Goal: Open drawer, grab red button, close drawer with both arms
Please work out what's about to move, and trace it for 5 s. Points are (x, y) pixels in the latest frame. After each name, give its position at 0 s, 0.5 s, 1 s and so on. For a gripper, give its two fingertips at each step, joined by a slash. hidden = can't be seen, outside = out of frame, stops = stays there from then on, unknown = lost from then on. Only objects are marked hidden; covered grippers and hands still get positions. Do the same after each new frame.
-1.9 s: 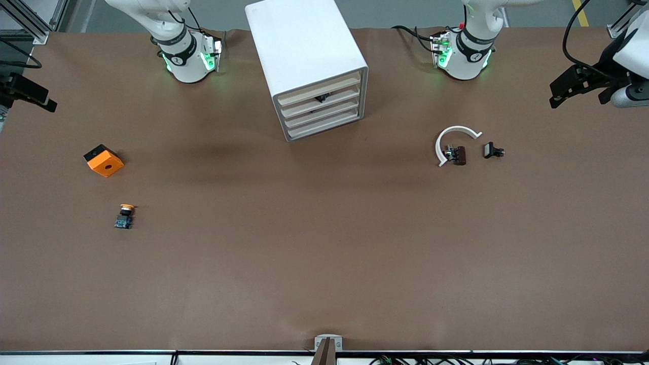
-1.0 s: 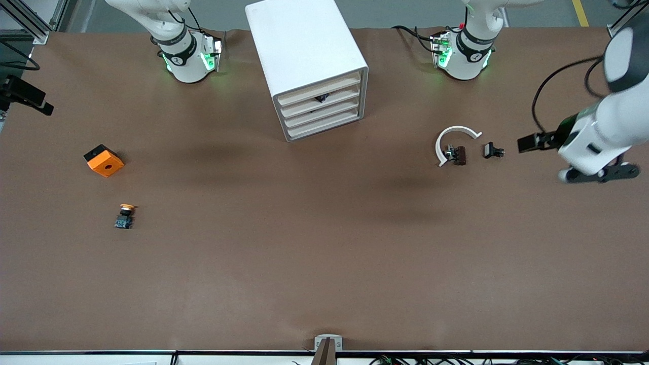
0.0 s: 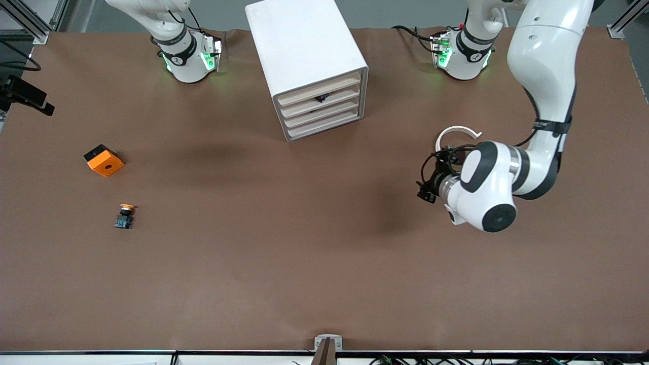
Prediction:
white drawer: (312, 79) (312, 79) (312, 79) (312, 79) (312, 79) (313, 80) (318, 97) (326, 118) stops
red push button with black base: (323, 95) (323, 95) (323, 95) (323, 95) (323, 95) (324, 96) (330, 107) (339, 129) stops
robot's left gripper: (418, 181)/(431, 155) (375, 163)/(380, 137) (351, 136)/(350, 116) (343, 122)/(341, 107) (342, 111)/(340, 97) (338, 99)/(337, 96) (344, 120)/(344, 117) (351, 142)/(351, 138) (365, 174)/(363, 154) (388, 202)/(390, 173) (422, 215)/(434, 185)
robot's right gripper: (11, 107)/(51, 112) (11, 107)/(52, 112) (11, 108)/(52, 112) (11, 108)/(52, 112) (11, 107)/(52, 112) (11, 107)/(52, 112) (12, 110)/(52, 114) (26, 142)/(62, 148) (49, 143)/(84, 153) (147, 125)/(178, 141) (245, 107)/(274, 125)

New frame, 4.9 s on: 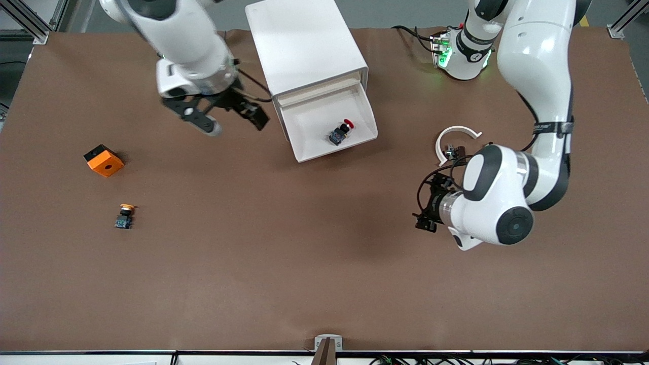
robot's left gripper: (416, 214)/(426, 184) (441, 212)/(466, 190) (445, 208)/(476, 193) (431, 206)/(461, 194) (392, 197)/(420, 183) (380, 198)/(406, 185) (381, 199)/(406, 185) (381, 199)/(406, 185) (381, 199)/(406, 185) (380, 198)/(406, 185) (373, 195)/(398, 181)
robot's right gripper: (231, 108)/(260, 126) (295, 109)/(321, 128) (314, 119)/(337, 137) (322, 127)/(344, 144) (322, 130)/(344, 148) (323, 132)/(345, 149) (326, 131)/(348, 148) (328, 131)/(349, 147) (331, 134)/(347, 146) (334, 137)/(344, 144) (339, 137)/(350, 144)

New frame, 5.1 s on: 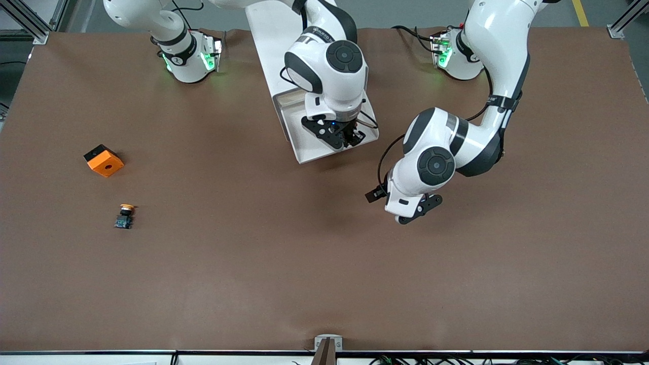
white drawer: (328, 123) (328, 123) (326, 119) (322, 108) (316, 91) (312, 79) stops
red push button with black base: (346, 133) (294, 146) (240, 164) (179, 188) (159, 201) (155, 208) (151, 210) (150, 212) (151, 213) stops
robot's left gripper: (373, 195)/(398, 180) (360, 184)/(386, 172) (341, 166)/(367, 155) (330, 144)/(356, 134) (315, 123)/(340, 114) (310, 115)/(334, 104) (338, 162)/(361, 145) (403, 209)/(429, 193) (493, 212)/(522, 195) (523, 187)/(558, 174) (553, 148)/(598, 144)
robot's right gripper: (337, 136)/(347, 144) (293, 146)/(306, 152) (227, 175)/(241, 179) (161, 202)/(175, 204) (155, 213)/(167, 215) (147, 217)/(158, 220) (145, 218)/(155, 221) (141, 220)/(152, 223) (141, 221)/(152, 224) stops

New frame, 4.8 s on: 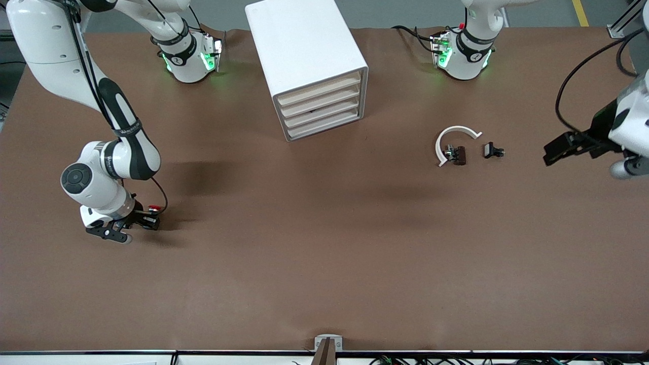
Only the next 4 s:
robot's left gripper: (548, 161)/(590, 154) (552, 135)/(597, 133) (549, 132)/(594, 130) (550, 131)/(595, 129) (551, 130)/(596, 128) (550, 131)/(595, 128) (551, 130)/(595, 128) (553, 130)/(598, 128) (555, 130)/(601, 127)
robot's right gripper: (144, 224)/(154, 227) (143, 225)/(161, 229) (130, 223)/(157, 227) (103, 205)/(133, 209) (63, 178)/(98, 181) (41, 156)/(79, 158) (30, 153)/(70, 154) (16, 141)/(58, 142) outside/(45, 129)

